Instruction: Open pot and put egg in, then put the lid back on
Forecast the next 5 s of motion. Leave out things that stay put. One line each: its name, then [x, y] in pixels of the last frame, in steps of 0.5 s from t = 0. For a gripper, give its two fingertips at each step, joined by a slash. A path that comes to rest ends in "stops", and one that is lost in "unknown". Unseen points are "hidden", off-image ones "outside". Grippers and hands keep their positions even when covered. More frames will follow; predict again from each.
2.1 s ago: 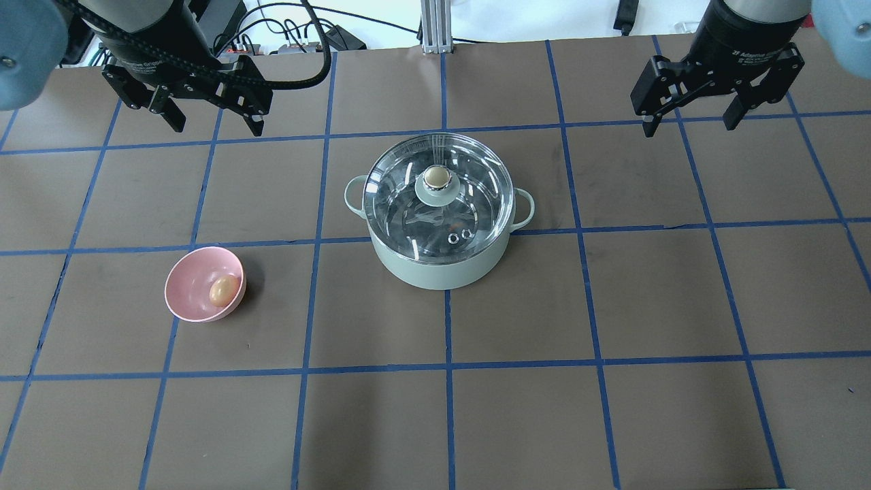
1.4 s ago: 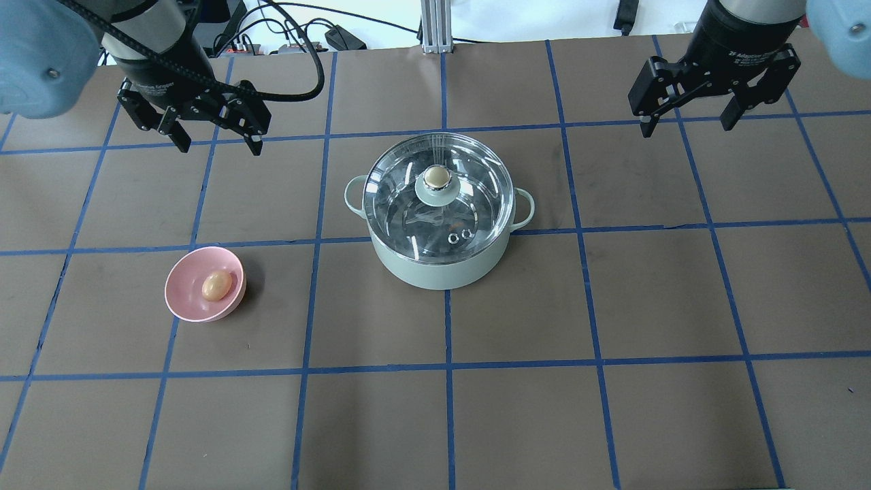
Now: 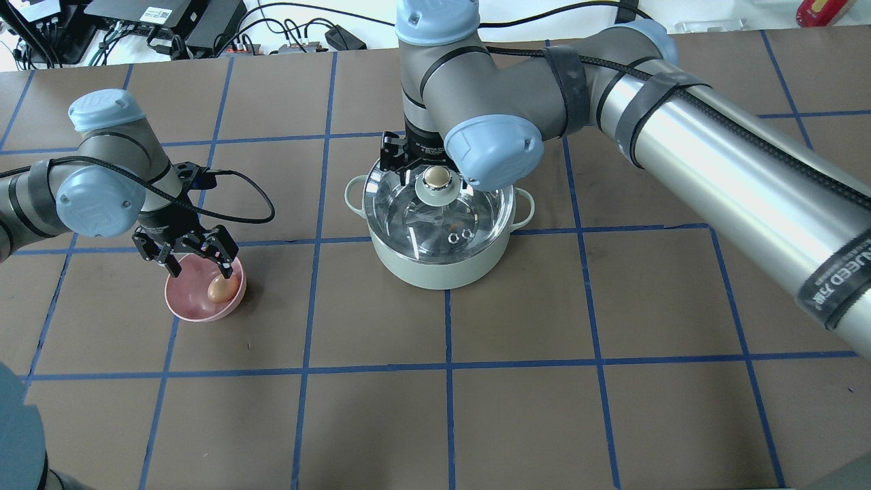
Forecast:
glass pot lid: [438, 197] [438, 197] [440, 195] [447, 183] [469, 171] [540, 158] [611, 145] [640, 139] [647, 139] stops
brown egg: [223, 287] [220, 287] [220, 288] [220, 288] [218, 287] [214, 288] [211, 288] [205, 285] [218, 249] [286, 197] [374, 187]
robot's left gripper: [181, 271]/[228, 272] [184, 282]/[231, 282] [183, 285]/[230, 285] [185, 285]/[231, 285] [188, 286]/[233, 285] [194, 286]/[237, 285] [202, 288]/[230, 287] [199, 284]/[223, 284] [190, 248]/[216, 246] [266, 196]/[294, 192] [372, 187]/[399, 180]
robot's right gripper: [408, 179]/[464, 183] [409, 187]/[461, 190] [416, 188]/[454, 190] [422, 184]/[452, 185] [447, 154]/[479, 155] [557, 124]/[592, 123] [615, 128]/[652, 124] [627, 126]/[663, 120] [637, 126]/[673, 119] stops

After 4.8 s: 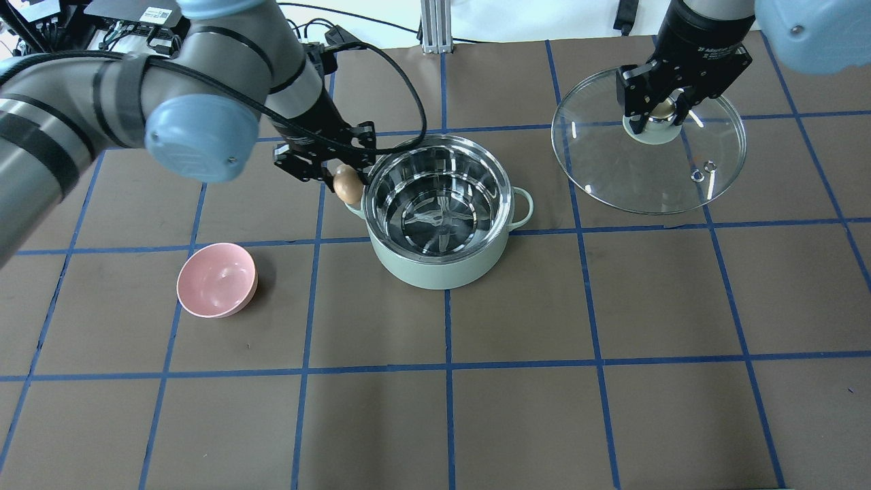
glass pot lid: [649, 140] [651, 139] [652, 139] [650, 139] [649, 139] [649, 139] [584, 149] [493, 163] [455, 178] [440, 194] [433, 202]
brown egg: [347, 184] [409, 191] [428, 204] [430, 215] [437, 215] stops
robot's left gripper: [326, 187]/[354, 181] [405, 192]/[432, 185] [418, 207]/[442, 202] [418, 218]/[442, 212] [407, 207]/[454, 197] [384, 195]/[440, 183] [263, 183]/[329, 174] [171, 170]/[242, 167] stops
robot's right gripper: [636, 129]/[671, 122] [637, 128]/[673, 121] [638, 128]/[674, 120] [637, 128]/[672, 120] [636, 128]/[671, 120] [635, 128]/[670, 120] [592, 129]/[626, 125] [485, 141]/[519, 142] [421, 172]/[454, 173] [413, 186]/[444, 186] [418, 191]/[449, 190]

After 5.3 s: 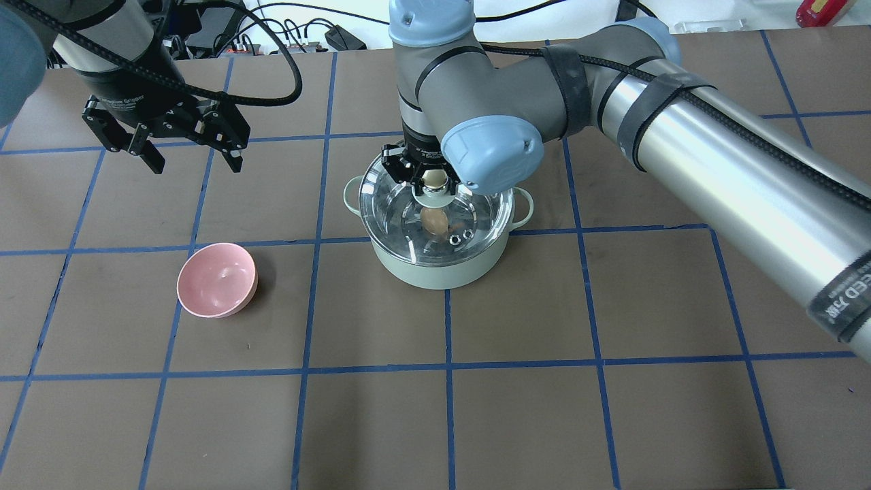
brown egg: [434, 220] [435, 218] [440, 216] [440, 216] [441, 216] [438, 218] [431, 220] [428, 221] [429, 219] [444, 209] [450, 208]
robot's right gripper: [420, 191]/[450, 190] [420, 194]/[450, 193] [420, 195]/[450, 194] [417, 188]/[447, 188] [417, 189]/[447, 188] [419, 191]/[448, 190] [419, 193]/[449, 192] [420, 186]/[450, 184] [427, 182]/[458, 179] [415, 175]/[472, 169] [456, 135]/[515, 136]

